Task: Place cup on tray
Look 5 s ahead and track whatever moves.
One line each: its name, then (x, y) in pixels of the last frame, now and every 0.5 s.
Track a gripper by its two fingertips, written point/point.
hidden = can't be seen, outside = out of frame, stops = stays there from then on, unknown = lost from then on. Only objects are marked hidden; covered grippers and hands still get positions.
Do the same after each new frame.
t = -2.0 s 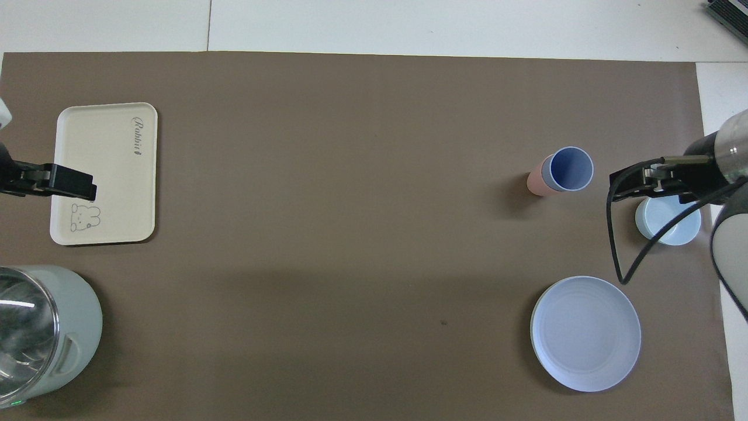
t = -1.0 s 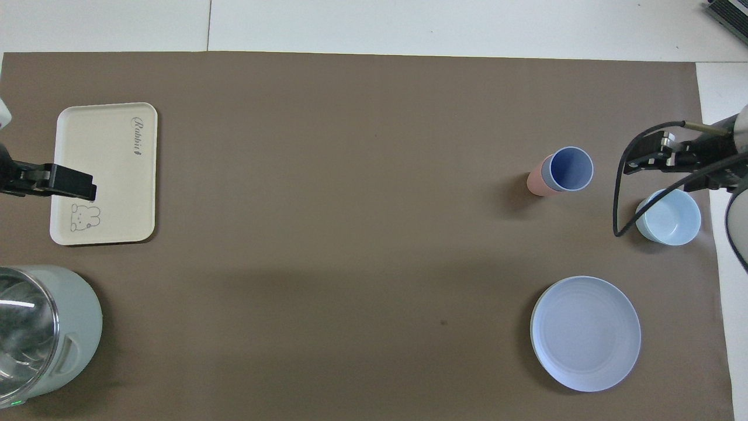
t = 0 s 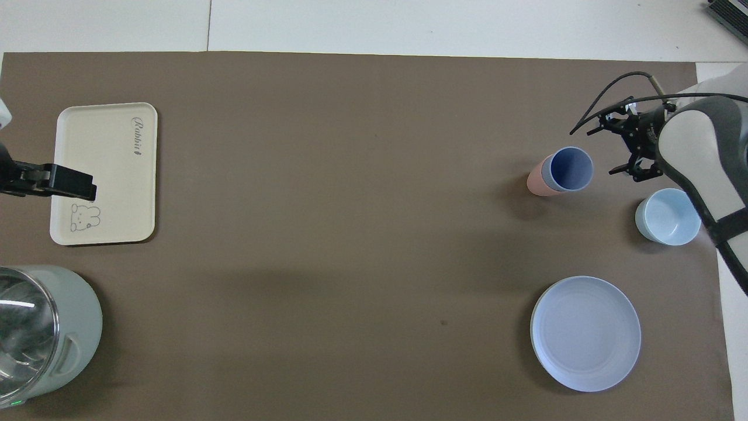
blue cup: (563, 172) (563, 172) (563, 172) (563, 172) (557, 173) (525, 176) (458, 179) (413, 175) (384, 173) (370, 171) (371, 169)
pink cup: (552, 175) (552, 175) (552, 175) (551, 176) (546, 177) (521, 179) (462, 180) (418, 176) (391, 174) (377, 173) (378, 171)
robot's left gripper: (88, 191)/(22, 188) (88, 191)/(22, 188) (88, 191)/(22, 188) (88, 191)/(22, 188) (88, 191)/(22, 188) (88, 191)/(22, 188) (88, 191)/(22, 188) (88, 191)/(22, 188) (176, 171)/(118, 182) (317, 178)/(273, 199) (358, 170)/(324, 190)
robot's right gripper: (611, 169)/(591, 133) (580, 178)/(566, 142) (573, 193)/(557, 155) (566, 194)/(551, 156) (555, 197)/(541, 159) (519, 202)/(509, 168) (456, 202)/(446, 166) (418, 201)/(411, 161) (387, 199)/(383, 158) (379, 198)/(376, 156) (379, 198)/(376, 156)

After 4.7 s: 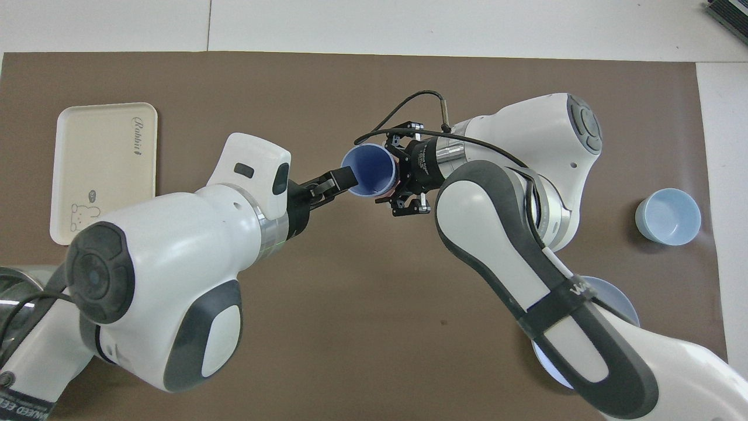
blue cup: (370, 171) (372, 168) (372, 166) (326, 157) (167, 144) (72, 164) (90, 171) (96, 172) stops
pink cup: (378, 172) (379, 171) (382, 169) (420, 155) (501, 137) (542, 147) (539, 155) (543, 159) stops
robot's left gripper: (350, 176)/(311, 197) (362, 167)/(337, 181) (352, 170)/(350, 171) (305, 169)/(302, 170) (118, 144)/(115, 145) (33, 164)/(31, 165) (72, 170)/(69, 170) (56, 146)/(13, 146) (117, 149)/(61, 139) (107, 169)/(43, 161) (73, 179)/(8, 166)
robot's right gripper: (379, 198)/(376, 156) (379, 198)/(376, 156) (382, 195)/(380, 153) (414, 179)/(414, 139) (494, 158)/(503, 122) (532, 166)/(542, 134) (526, 176)/(535, 143) (550, 177)/(561, 137) (587, 180)/(580, 137) (598, 193)/(560, 166) (650, 184)/(594, 177)

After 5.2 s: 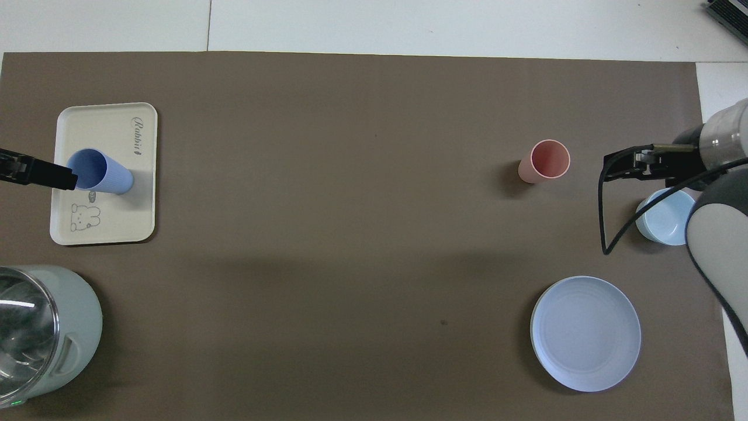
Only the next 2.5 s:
robot's right gripper: (666, 180)/(607, 174) (649, 188)/(588, 186) (661, 183)/(599, 185) (668, 181)/(605, 182) (683, 178)/(619, 178) (700, 187)/(636, 184)

